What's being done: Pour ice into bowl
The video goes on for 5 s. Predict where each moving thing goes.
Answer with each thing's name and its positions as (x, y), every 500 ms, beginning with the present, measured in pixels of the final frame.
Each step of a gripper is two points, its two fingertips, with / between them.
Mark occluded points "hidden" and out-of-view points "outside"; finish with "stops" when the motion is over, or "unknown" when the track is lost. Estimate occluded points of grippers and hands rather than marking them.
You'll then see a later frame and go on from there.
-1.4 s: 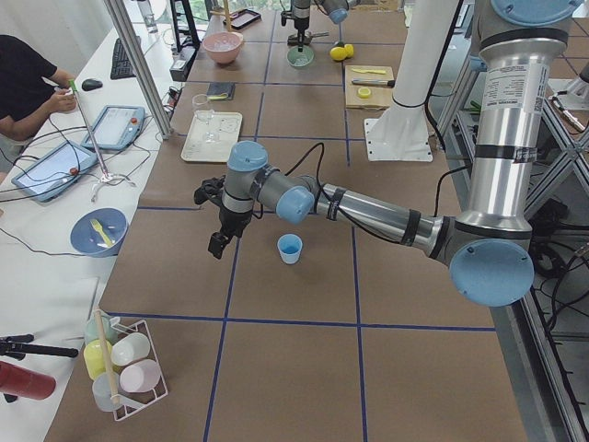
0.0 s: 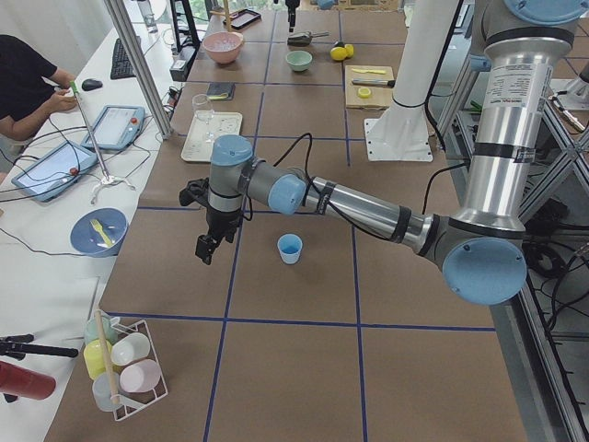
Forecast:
robot's left gripper: (208, 263)/(229, 243) (210, 281)/(231, 256) (232, 320)/(249, 290) (236, 322)/(251, 291) (238, 323)/(251, 291) (240, 325)/(252, 293) (239, 324)/(252, 293) (240, 324)/(251, 292) (238, 323)/(247, 290) stops
robot's right gripper: (292, 35)/(291, 25) (294, 16)/(293, 9) (298, 9)/(298, 4) (299, 10)/(300, 4) (299, 10)/(300, 4) (298, 8)/(299, 2) stops

